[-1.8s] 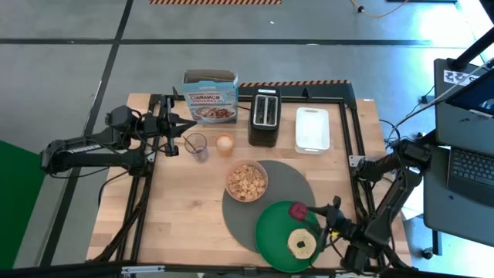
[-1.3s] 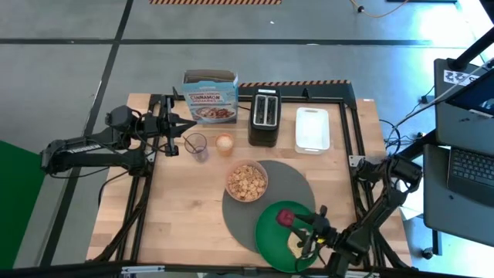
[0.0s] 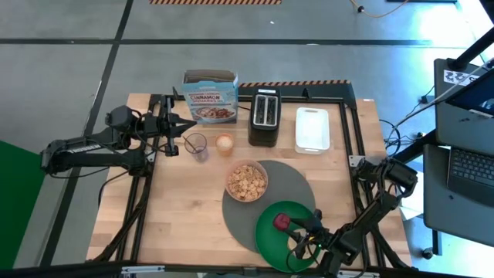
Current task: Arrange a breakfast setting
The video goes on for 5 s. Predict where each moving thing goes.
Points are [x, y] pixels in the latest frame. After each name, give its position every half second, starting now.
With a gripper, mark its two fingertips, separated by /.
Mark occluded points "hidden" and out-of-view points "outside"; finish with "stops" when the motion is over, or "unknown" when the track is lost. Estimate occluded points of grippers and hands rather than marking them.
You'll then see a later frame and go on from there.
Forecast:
robot's left gripper: [196, 122]/[196, 122] [196, 122]/[196, 122] [196, 122]/[196, 122] [196, 122]/[196, 122] [196, 125]/[196, 125] [198, 132]/[199, 134] [183, 126]/[189, 135] [182, 130]/[189, 139] [185, 131]/[191, 139] [188, 133]/[192, 141] [189, 134]/[192, 139]
robot's right gripper: [285, 228]/[290, 220] [284, 230]/[291, 218] [280, 236]/[288, 218] [277, 220]/[287, 204] [275, 185]/[285, 172] stops

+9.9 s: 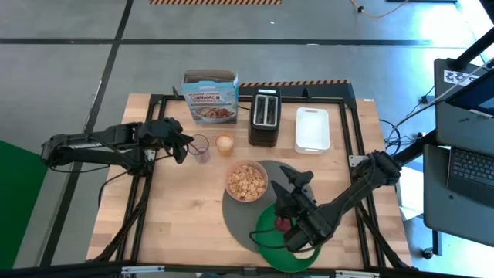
gold spoon: [196, 149] [197, 144] [205, 142] [220, 144] [232, 148] [257, 168] [264, 176] [259, 188] [253, 184] [241, 196] [240, 200]
robot's left gripper: [194, 139]/[194, 139] [190, 132]/[190, 132] [204, 136]/[204, 136] [217, 132]/[217, 132] [233, 138]/[233, 138] [265, 155]/[265, 155] [269, 157]/[269, 157] [262, 173]/[262, 173] [257, 163]/[257, 163] [249, 176]/[249, 176] [247, 181]/[247, 181]
robot's right gripper: [273, 180]/[281, 166] [273, 178]/[280, 164] [275, 179]/[280, 166] [276, 182]/[281, 168] [280, 186]/[285, 172] [290, 202]/[295, 188] [289, 193]/[293, 182] [284, 176]/[276, 176] [267, 193]/[260, 194] [252, 197]/[245, 199] [242, 186]/[234, 188]

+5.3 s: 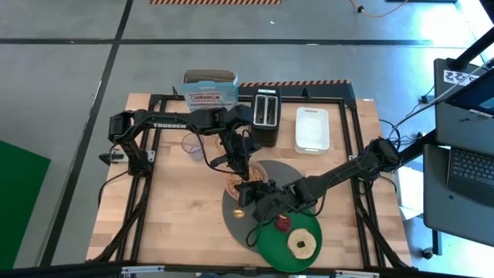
gold spoon: [241, 200] [241, 198] [241, 196] [245, 197] [257, 193] [275, 174] [289, 161] [284, 169] [280, 177] [274, 182] [270, 182]
robot's left gripper: [247, 180]/[247, 180] [250, 178]/[249, 178] [257, 173]/[254, 175] [259, 164]/[252, 171] [244, 143]/[235, 152] [230, 177]/[218, 189] [227, 189]/[220, 201] [229, 176]/[223, 189] [231, 175]/[225, 189] stops
robot's right gripper: [240, 185]/[235, 186] [238, 185]/[237, 185] [238, 183]/[238, 183] [240, 184]/[240, 184] [261, 187]/[261, 187] [278, 158]/[278, 158] [283, 165]/[283, 165] [282, 178]/[282, 178] [276, 176]/[276, 176] [270, 174]/[270, 174] [267, 176]/[266, 176]

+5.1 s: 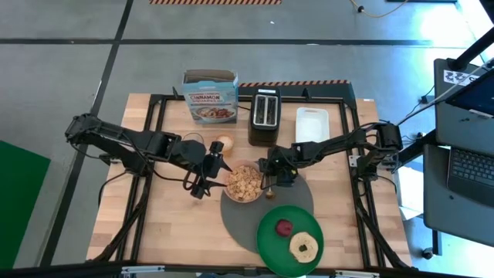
bagel half: [303, 247] [303, 247] [303, 247] [303, 247] [304, 248] [305, 250] [305, 251] [307, 249] [313, 244] [312, 241] [308, 240]
robot's right gripper: [267, 176]/[266, 176] [268, 174]/[266, 174] [277, 177]/[275, 176] [284, 199]/[283, 197] [287, 204]/[285, 202] [284, 206]/[283, 203] [285, 209]/[284, 207] [286, 208]/[285, 205] [286, 210]/[285, 209] [284, 206]/[284, 206] [281, 201]/[281, 201]

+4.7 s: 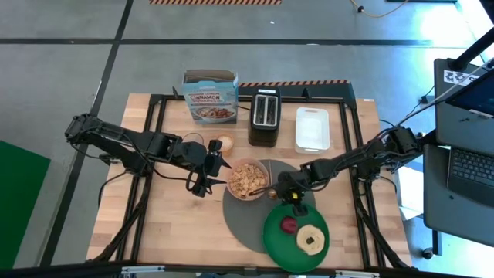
robot's left gripper: [231, 169]/[227, 182] [231, 169]/[227, 182] [231, 169]/[227, 182] [231, 169]/[227, 182] [231, 169]/[227, 182] [234, 169]/[230, 183] [198, 152]/[196, 166] [183, 148]/[181, 161] [192, 159]/[190, 171] [196, 164]/[193, 174] [195, 166]/[192, 177]
robot's right gripper: [282, 204]/[282, 204] [280, 200]/[280, 200] [280, 200]/[280, 200] [280, 203]/[279, 201] [276, 190]/[276, 187] [282, 167]/[282, 166] [322, 152]/[322, 152] [322, 153]/[322, 153] [315, 159]/[315, 159] [310, 163]/[310, 163] [310, 165]/[310, 165]

